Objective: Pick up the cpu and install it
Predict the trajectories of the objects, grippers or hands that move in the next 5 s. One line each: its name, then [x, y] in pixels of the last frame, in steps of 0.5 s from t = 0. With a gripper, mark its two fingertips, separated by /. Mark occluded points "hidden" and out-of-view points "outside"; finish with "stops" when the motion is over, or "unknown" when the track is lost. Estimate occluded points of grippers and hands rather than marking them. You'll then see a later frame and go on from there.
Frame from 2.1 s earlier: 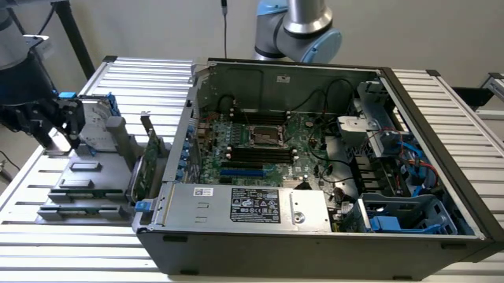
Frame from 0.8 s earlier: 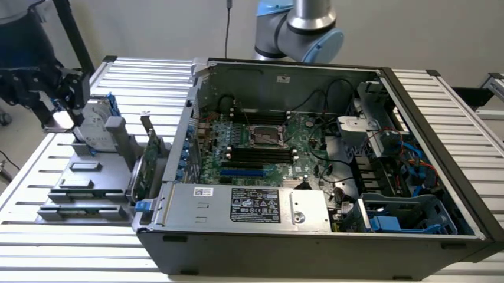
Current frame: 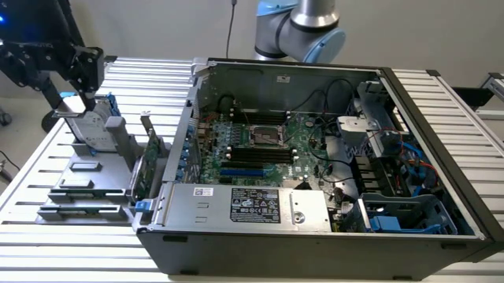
silver CPU chip: [71, 107] [82, 101] [95, 97] [110, 97] [126, 97] [141, 97] [157, 97] [172, 97] [186, 98] [201, 98] [216, 99]
gripper: [92, 107]/[62, 105] [102, 100]/[72, 98] [115, 96]/[85, 94] [130, 95]/[100, 94] [145, 95]/[115, 93] [160, 95]/[130, 93] [175, 95]/[145, 94] [189, 96]/[161, 94] [204, 97]/[175, 95] [218, 98]/[190, 97] [232, 99]/[205, 98]

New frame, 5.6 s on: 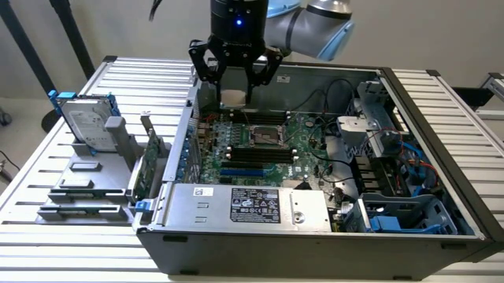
silver CPU chip: [233, 99] [240, 98] [246, 97] [253, 96] [259, 95] [262, 96] [265, 98] [267, 100] [269, 101] stops
gripper: [247, 100]/[222, 98] [255, 99]/[231, 98] [261, 97]/[237, 96] [265, 96]/[243, 95] [270, 95]/[249, 94] [276, 97]/[255, 95] [279, 100]/[258, 98] [279, 102]/[258, 101] [279, 104]/[258, 102] stops

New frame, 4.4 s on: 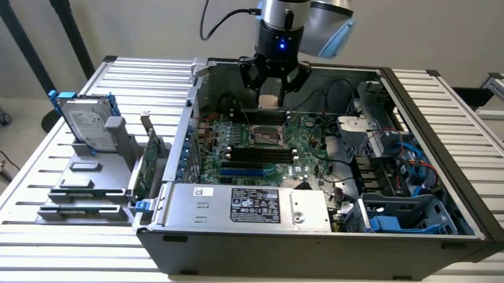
gripper: [279, 105]/[259, 103] [280, 106]/[260, 105] [280, 107]/[260, 106] [280, 107]/[260, 106] [280, 107]/[260, 106] [279, 108]/[259, 106] [279, 109]/[259, 107] [279, 110]/[259, 108] [279, 112]/[259, 108] stops

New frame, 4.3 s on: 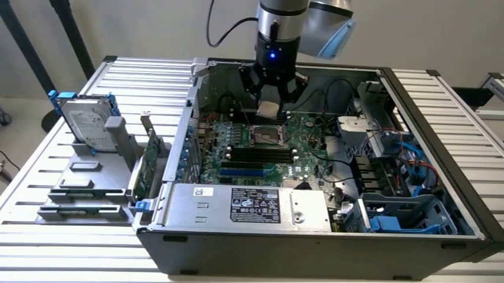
silver CPU chip: [268, 110] [267, 111] [267, 113] [267, 114] [267, 115] [267, 116] [267, 117] [267, 118] stops
gripper: [279, 113]/[260, 109] [279, 115]/[260, 109] [279, 117]/[261, 110] [278, 119]/[261, 111] [278, 120]/[262, 112] [278, 122]/[262, 113] [277, 124]/[263, 114] [276, 125]/[264, 115] [276, 127]/[265, 116] stops

